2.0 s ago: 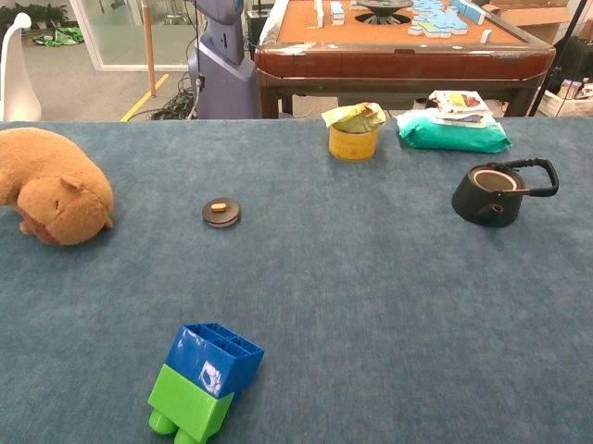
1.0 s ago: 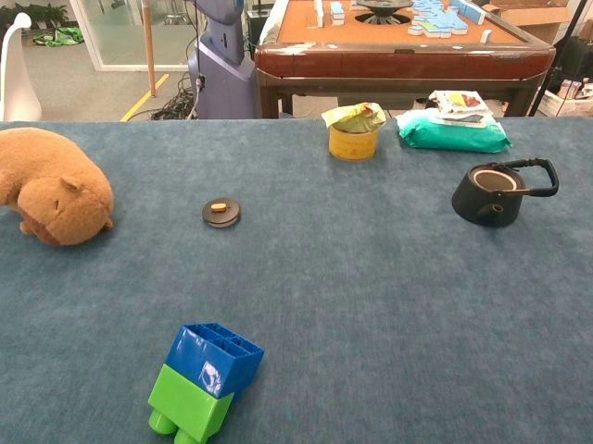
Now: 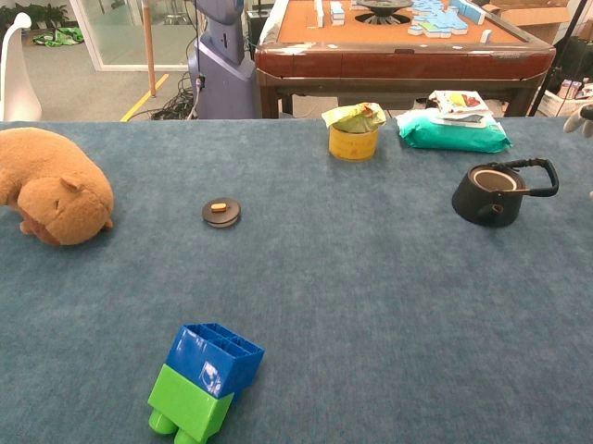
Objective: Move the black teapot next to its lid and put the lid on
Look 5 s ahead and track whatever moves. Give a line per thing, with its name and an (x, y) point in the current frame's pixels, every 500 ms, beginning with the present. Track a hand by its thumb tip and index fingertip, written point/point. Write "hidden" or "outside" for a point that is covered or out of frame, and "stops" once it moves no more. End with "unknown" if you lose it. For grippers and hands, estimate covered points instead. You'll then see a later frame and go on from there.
black teapot: (494, 193) (488, 191) (472, 187) (463, 185) (458, 187) (427, 185) (364, 167) (305, 163) (281, 174) (280, 180) (279, 182)
right robot hand: (591, 195)/(566, 130) (555, 195)/(522, 135) (518, 179)/(482, 130) (495, 159)/(467, 129) (476, 156)/(468, 141) (439, 139)/(434, 127) (366, 122)/(363, 110) (303, 118)/(300, 106) (284, 130)/(281, 115) (284, 139)/(279, 121) (287, 151)/(258, 89)

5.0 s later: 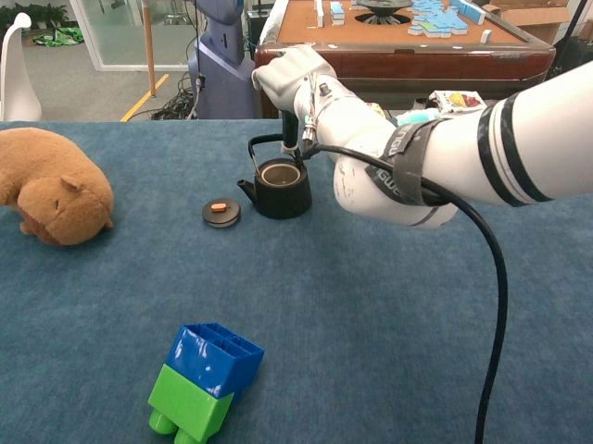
left robot hand: outside outside outside (52, 111)/(58, 81) (130, 167)/(144, 127) (168, 197)/(207, 147) (187, 214)/(223, 169) (194, 225)/(223, 185) (204, 225)/(229, 191) (210, 226)/(230, 196) (214, 227)/(231, 196)
right robot hand: (287, 151)/(258, 89) (286, 121)/(258, 43) (347, 99)/(321, 22) outside outside outside outside outside outside outside outside

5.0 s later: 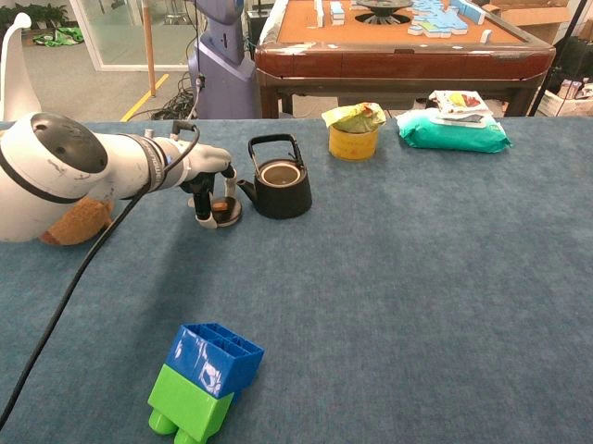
round black lid with orange knob: (223, 212) (227, 211) (212, 191) (213, 167) (257, 159) (268, 158) (281, 162) (285, 166) (282, 167) stops
left robot hand: (214, 227)/(231, 196) (218, 226)/(234, 194) (202, 206)/(221, 176) (203, 184)/(223, 150) (246, 177)/(266, 141) (258, 175)/(275, 142) (272, 179)/(288, 146) (276, 182)/(291, 150) (274, 183)/(290, 151) (273, 182)/(291, 154) (268, 186)/(289, 163)

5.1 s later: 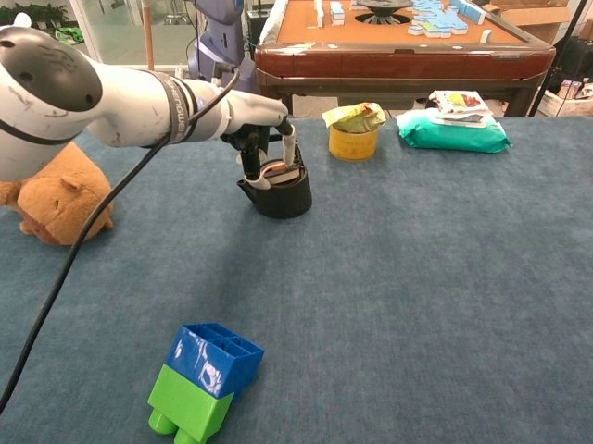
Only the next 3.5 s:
left robot hand: (267, 187)/(288, 165) (266, 194)/(288, 171) (263, 192)/(284, 170) (232, 156)/(254, 130) (84, 117)/(103, 82) outside outside outside

